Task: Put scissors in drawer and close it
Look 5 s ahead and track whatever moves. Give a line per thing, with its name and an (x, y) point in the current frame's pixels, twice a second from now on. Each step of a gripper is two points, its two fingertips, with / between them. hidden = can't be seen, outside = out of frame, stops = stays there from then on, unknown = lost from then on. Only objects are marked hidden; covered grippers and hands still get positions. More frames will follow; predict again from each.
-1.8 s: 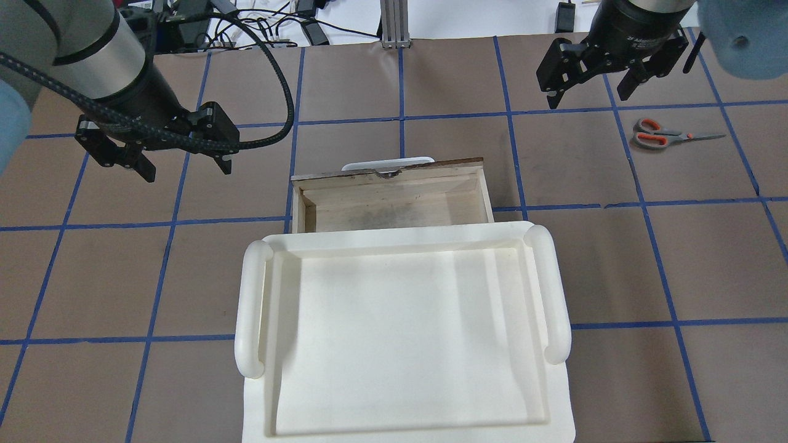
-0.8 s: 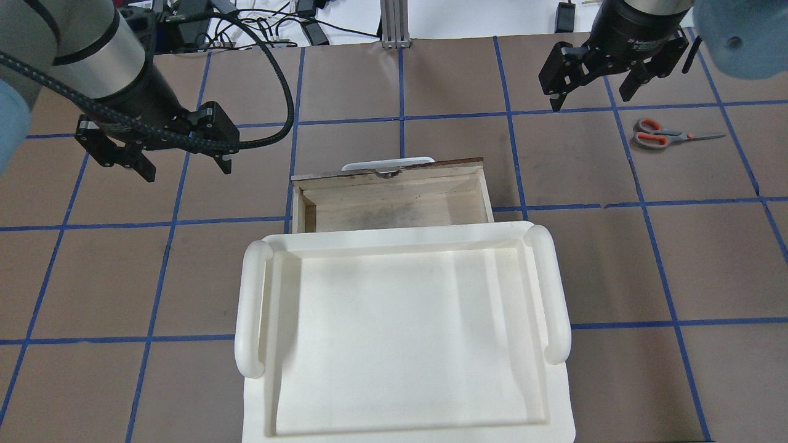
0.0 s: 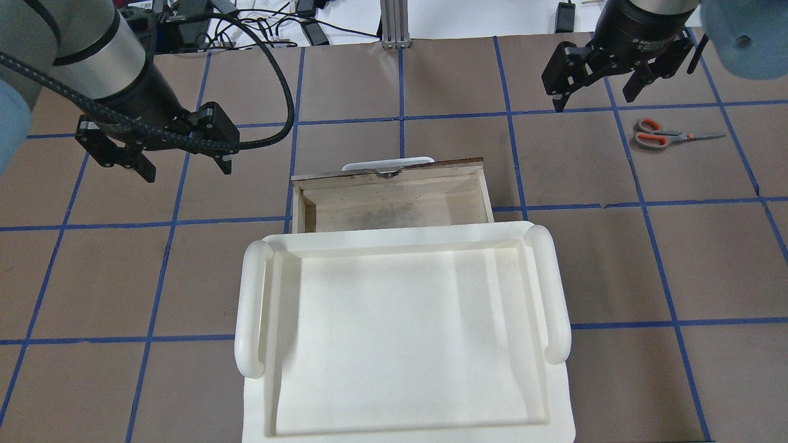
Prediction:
robot's right gripper: (559, 106)/(624, 97) (577, 106)/(637, 87) (659, 106)/(701, 74) (700, 118)/(727, 84) (696, 124)/(714, 88) (704, 137)/(711, 100) (702, 141)/(703, 104) (696, 144)/(693, 108) (691, 140)/(684, 106) (684, 148)/(677, 117) (685, 149)/(678, 121)

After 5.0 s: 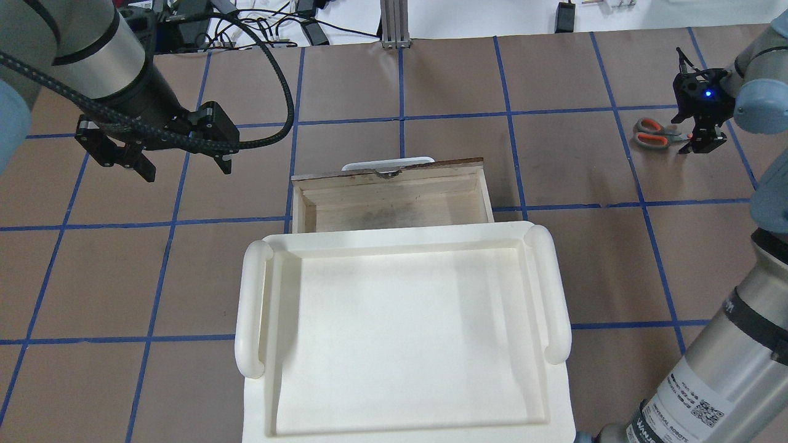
orange and grey scissors: (672, 134) (672, 134) (673, 136) (673, 139) (672, 133) (670, 113) (625, 89) (549, 98) (472, 135) (405, 170) (395, 191)
robot's right gripper: (685, 149)/(678, 120) (687, 150)/(680, 123) (686, 152)/(679, 125) (685, 154)/(678, 129) (687, 143)/(684, 133) (687, 116)/(683, 105) (639, 92)/(634, 80) (536, 111)/(531, 98) (457, 144)/(454, 130) (417, 177)/(414, 163) (407, 199)/(406, 185)

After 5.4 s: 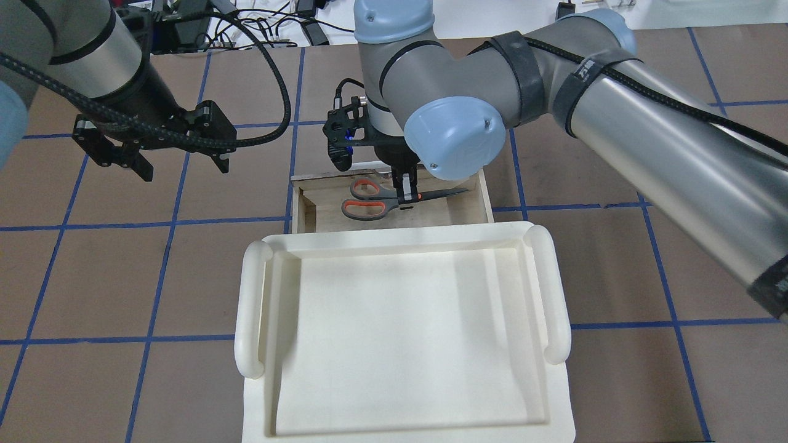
orange and grey scissors: (395, 199) (388, 212) (388, 220) stops
robot's left gripper: (155, 175)/(224, 167) (155, 175)/(224, 167) (155, 175)/(224, 167) (155, 175)/(224, 167) (155, 176)/(224, 167) (158, 177)/(227, 168) (169, 177)/(236, 166) (207, 138)/(267, 125) (271, 106)/(324, 95) (314, 98)/(361, 88) (337, 111)/(381, 103)
robot's right gripper: (405, 209)/(404, 195) (396, 219)/(395, 206) (396, 214)/(395, 174) (425, 170)/(449, 125) (477, 121)/(525, 93) (486, 118)/(540, 99) (494, 110)/(554, 99) (541, 100)/(605, 96) (553, 98)/(620, 99) (545, 105)/(612, 108) (538, 111)/(604, 112)

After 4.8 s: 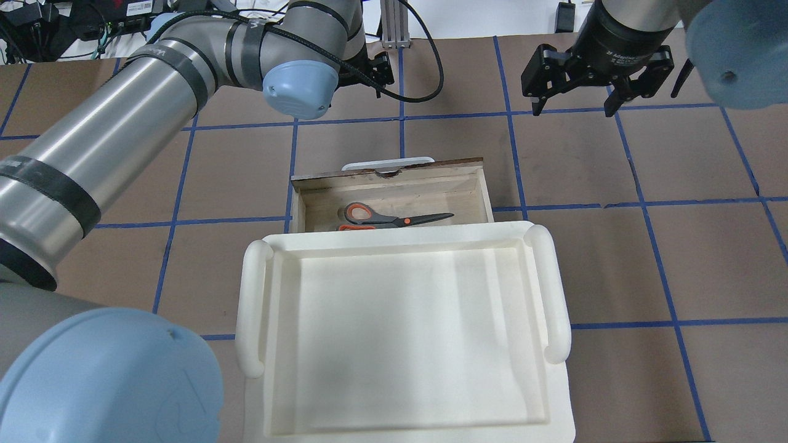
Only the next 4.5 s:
wooden drawer with white handle: (392, 203) (392, 203) (392, 204) (392, 221) (394, 247) hidden hidden hidden hidden hidden
robot's left gripper: (330, 101)/(375, 92) (347, 138)/(391, 132) (354, 167)/(400, 162) (353, 194)/(401, 189) (355, 218)/(404, 212) (359, 235)/(410, 227) (359, 217)/(409, 210) (326, 139)/(381, 138) (254, 131)/(321, 129) (210, 141)/(279, 135)
robot's right gripper: (538, 110)/(604, 111) (539, 112)/(605, 113) (551, 116)/(618, 116) stops

